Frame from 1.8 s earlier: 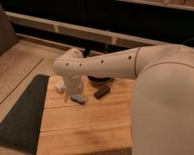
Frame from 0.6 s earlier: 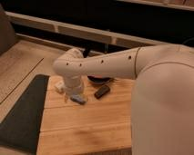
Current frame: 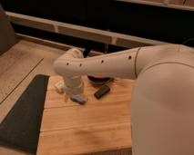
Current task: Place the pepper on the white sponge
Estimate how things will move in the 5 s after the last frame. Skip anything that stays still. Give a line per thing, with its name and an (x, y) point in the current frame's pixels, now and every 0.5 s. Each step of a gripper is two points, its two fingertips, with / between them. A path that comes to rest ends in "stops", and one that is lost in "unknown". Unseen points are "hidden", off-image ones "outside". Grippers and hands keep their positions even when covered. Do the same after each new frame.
robot's right gripper: (68, 103)/(86, 101) (78, 86)/(95, 85) (83, 83)/(100, 83) (97, 82)/(112, 78) (92, 83)/(105, 76) (91, 84)/(101, 75) (92, 84)/(101, 74) (99, 82)/(104, 71) (105, 81)/(107, 70) (108, 75)/(106, 63) (106, 76)/(103, 65)

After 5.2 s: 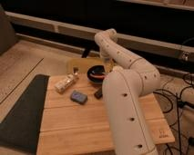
red chili pepper: (100, 76) (100, 76) (100, 76) (100, 76) (100, 76) (100, 77) (101, 77) (99, 68) (91, 66) (84, 66) (76, 67)
robot's right gripper: (106, 76)/(103, 65) (99, 75)/(95, 65) (97, 79)/(92, 68) (97, 81)/(93, 71) (99, 84)/(95, 75) (99, 86)/(96, 78) (99, 81)/(98, 80) (97, 72)/(96, 72) (85, 69)/(84, 69) (77, 70)/(77, 70) (77, 70)/(77, 70)

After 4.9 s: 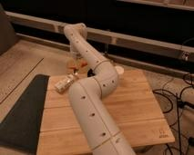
red chili pepper: (78, 66) (69, 69) (63, 73) (69, 81) (74, 86) (76, 89) (78, 93) (80, 94) stops
robot's right gripper: (77, 70)/(77, 70) (68, 73)/(67, 73) (60, 77)/(59, 76) (68, 86)/(68, 85) (71, 90)/(70, 89) (75, 93)/(74, 92) (76, 97)/(76, 96) (79, 98)/(78, 97) (79, 100)/(76, 95) stops

